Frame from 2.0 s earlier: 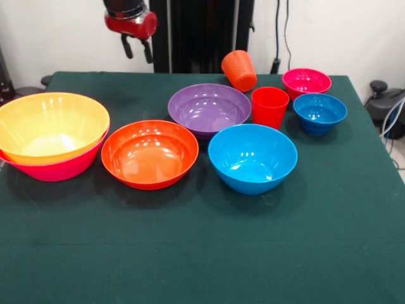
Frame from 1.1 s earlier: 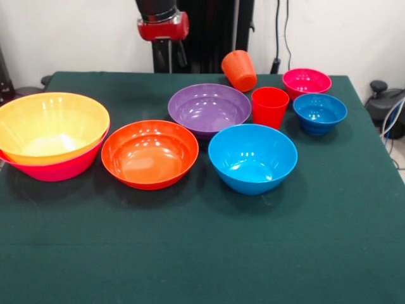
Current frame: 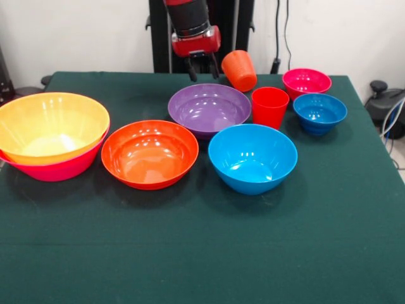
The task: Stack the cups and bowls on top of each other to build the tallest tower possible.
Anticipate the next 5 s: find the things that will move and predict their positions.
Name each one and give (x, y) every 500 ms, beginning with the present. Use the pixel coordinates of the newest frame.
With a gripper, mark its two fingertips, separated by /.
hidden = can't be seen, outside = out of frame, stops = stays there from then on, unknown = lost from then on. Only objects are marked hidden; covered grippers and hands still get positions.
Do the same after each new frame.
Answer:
gripper: (216, 78)/(200, 81) (214, 79)/(198, 81) (199, 80)/(185, 79) (176, 74)/(162, 71) (161, 64)/(148, 60) (167, 69)/(155, 65) (178, 75)/(166, 71) (188, 82)/(176, 78) (197, 89)/(185, 86) (206, 93)/(195, 90) (204, 92)/(192, 90)

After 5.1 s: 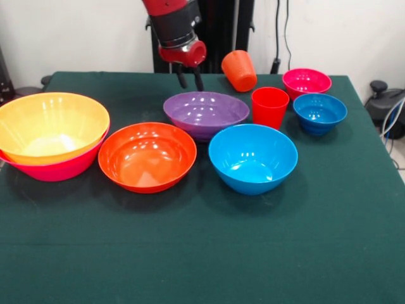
purple bowl: (206, 115) (209, 117) (209, 117) (209, 117) (209, 117) (210, 117) (210, 118) (210, 118) (211, 118) (206, 109) (198, 94)
gripper: (206, 93)/(194, 91) (189, 87)/(177, 83) (175, 73)/(163, 69) (174, 73)/(162, 69) (186, 80)/(173, 76) (193, 90)/(180, 87) (194, 102)/(181, 98) (196, 116)/(184, 112) (198, 119)/(187, 116) (191, 117)/(191, 117) (181, 104)/(181, 104)

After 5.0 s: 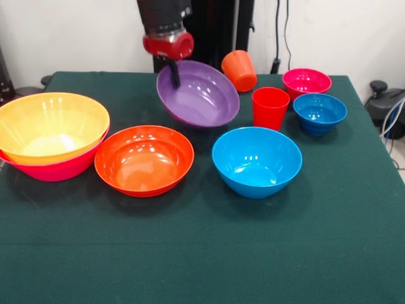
purple bowl: (198, 94) (188, 59) (179, 36) (164, 12) (144, 0) (121, 0) (100, 0) (92, 0) (86, 1) (87, 13) (93, 37)
gripper: (174, 80)/(174, 80) (164, 46)/(164, 46) (155, 19)/(155, 19) outside outside outside outside outside outside (50, 18)/(50, 18) (61, 44)/(61, 44)

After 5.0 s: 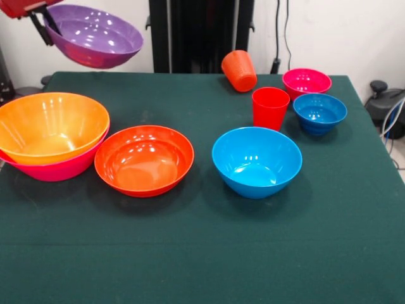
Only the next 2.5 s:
purple bowl: (93, 37) (94, 41) (85, 70) (91, 80) (93, 83) (92, 84)
gripper: (61, 43)/(61, 43) (60, 49)/(60, 49) (52, 77)/(52, 77) (66, 93)/(66, 93) (66, 96)/(66, 96) (67, 99)/(67, 99)

